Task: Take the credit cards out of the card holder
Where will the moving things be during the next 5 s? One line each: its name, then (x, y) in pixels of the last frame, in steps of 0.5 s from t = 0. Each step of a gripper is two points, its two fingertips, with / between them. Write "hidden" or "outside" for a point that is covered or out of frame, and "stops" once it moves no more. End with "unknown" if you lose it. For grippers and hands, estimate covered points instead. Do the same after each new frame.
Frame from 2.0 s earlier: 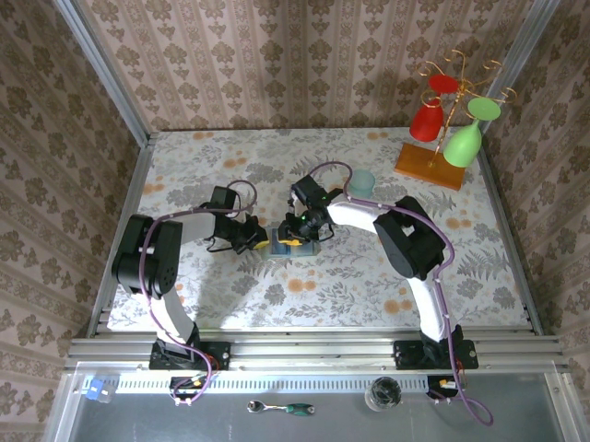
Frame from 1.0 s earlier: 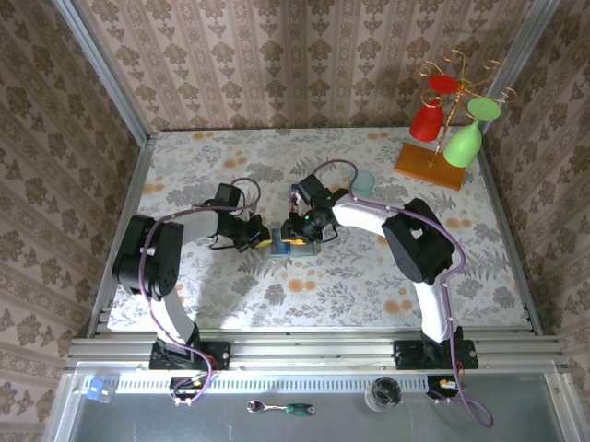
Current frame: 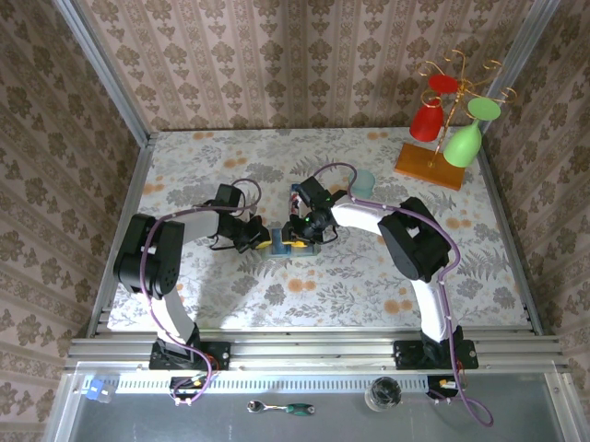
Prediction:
blue credit card: (282, 241) (278, 241) (278, 241) (279, 240) (287, 238) (293, 237) (306, 225) (312, 207) (307, 188) (307, 183) (306, 189)
robot's left gripper: (270, 242)/(270, 242) (269, 242)/(270, 242) (269, 242)/(269, 242) (269, 242)/(269, 242) (269, 242)/(269, 242) (270, 242)/(270, 242) (268, 236)/(268, 236) (265, 233)/(265, 233) (262, 232)/(263, 232) (258, 237)/(258, 237) (257, 239)/(257, 238)
robot's right gripper: (285, 241)/(292, 243) (283, 240)/(290, 242) (284, 240)/(288, 242) (288, 240)/(290, 241) (294, 238)/(294, 238) (300, 235)/(300, 235) (313, 223)/(313, 223) (318, 200)/(318, 200) (314, 182)/(314, 182) (314, 178)/(314, 178) (313, 179)/(314, 175)

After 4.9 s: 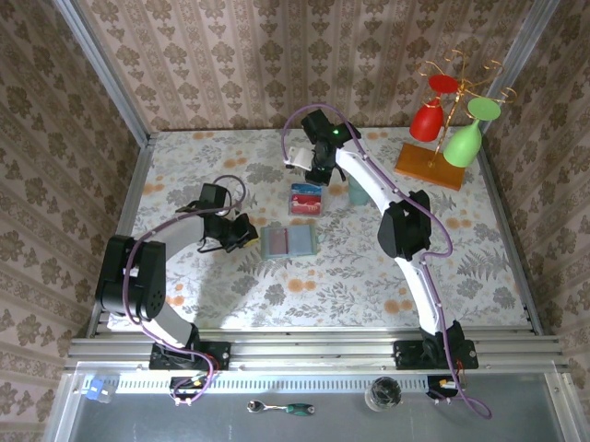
robot's right gripper: (313, 179)/(314, 175) (314, 180)/(316, 176) (310, 191)/(315, 188) (295, 213)/(298, 213) (284, 230)/(289, 231) (279, 231)/(286, 234) (274, 234)/(283, 237) (271, 237)/(280, 240) (276, 240)/(285, 242) (284, 238)/(292, 240) (286, 237)/(293, 240)

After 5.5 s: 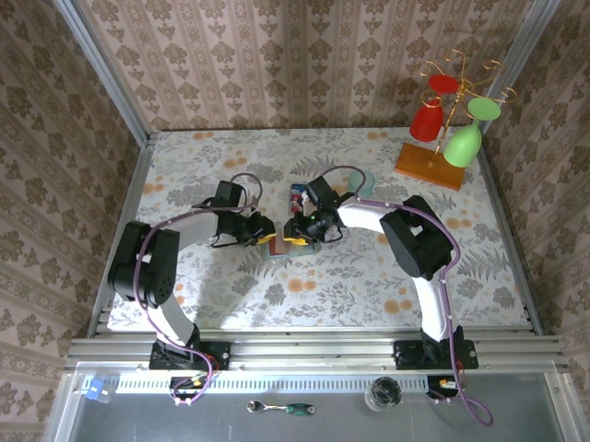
robot's left gripper: (271, 236)/(275, 233) (274, 241)/(278, 238) (276, 238)/(280, 236) (278, 236)/(281, 234) (284, 231)/(289, 228) (290, 233)/(301, 226) (297, 237)/(308, 229) (297, 239)/(308, 231) (294, 235)/(305, 228) (277, 234)/(286, 226) (269, 239)/(276, 233)
robot's right gripper: (286, 237)/(293, 240) (287, 237)/(294, 240) (287, 238)/(294, 240) (291, 237)/(298, 240) (298, 224)/(304, 227) (309, 220)/(316, 223) (314, 218)/(321, 221) (314, 218)/(321, 221) (312, 219)/(319, 222) (300, 222)/(307, 225) (290, 223)/(297, 226)

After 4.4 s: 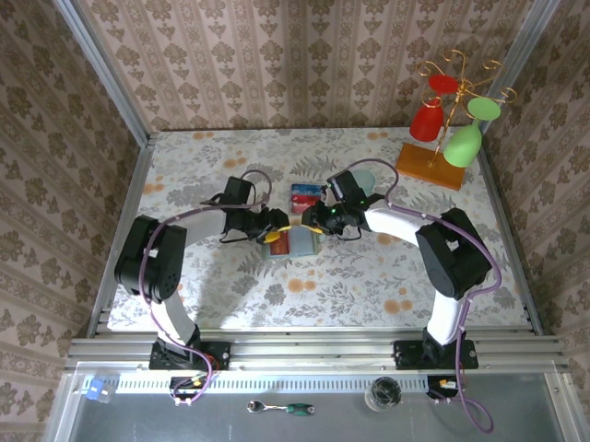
robot's left gripper: (280, 235)/(290, 227) (270, 238)/(278, 231) (270, 242)/(270, 242) stops
robot's right gripper: (302, 223)/(309, 226) (291, 222)/(298, 226) (285, 226)/(292, 229) (280, 225)/(287, 228) (279, 230)/(286, 233) (279, 233)/(286, 236) (280, 237)/(286, 240) stops

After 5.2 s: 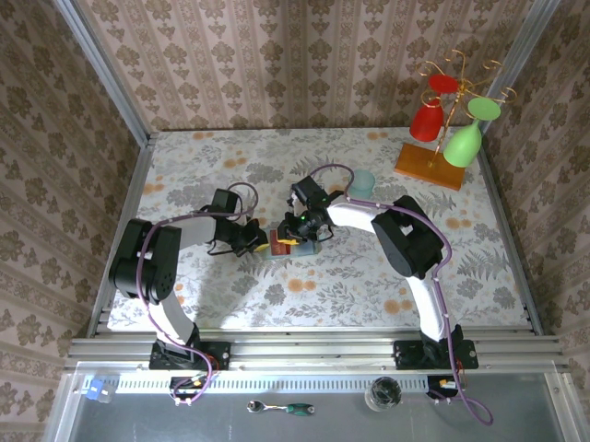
robot's right gripper: (280, 240)/(285, 241) (284, 240)/(289, 240) (285, 237)/(290, 238) (290, 235)/(296, 236) (292, 235)/(298, 236) (287, 232)/(292, 234) stops

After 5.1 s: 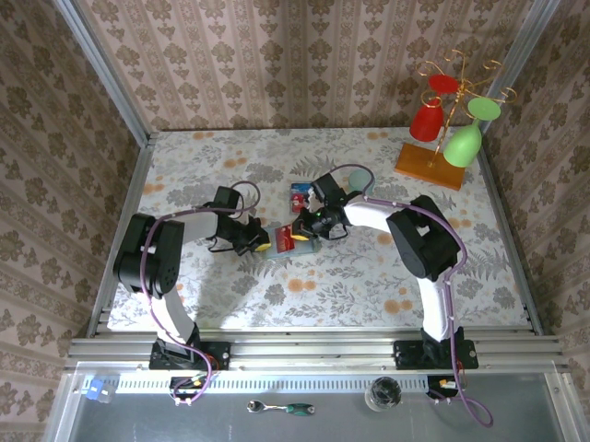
red credit card: (285, 239) (292, 239) (295, 239) (294, 239) (294, 238) (295, 235) (306, 222) (312, 208) (310, 197) stops
robot's left gripper: (269, 245)/(269, 244) (269, 245)/(269, 245) (269, 245)/(269, 244) (269, 244)/(270, 244) (270, 245)/(270, 244) (270, 244)/(270, 244) (269, 244)/(269, 244) (267, 242)/(267, 242) (264, 241)/(264, 241) (261, 239)/(262, 238) (257, 240)/(258, 240)
robot's right gripper: (293, 235)/(294, 235) (303, 233)/(303, 233) (299, 232)/(300, 233) (296, 235)/(299, 236) (296, 236)/(297, 236) (299, 232)/(299, 232) (312, 219)/(312, 219) (316, 203)/(316, 203) (314, 192)/(314, 192) (311, 188)/(311, 188) (312, 194)/(312, 192)

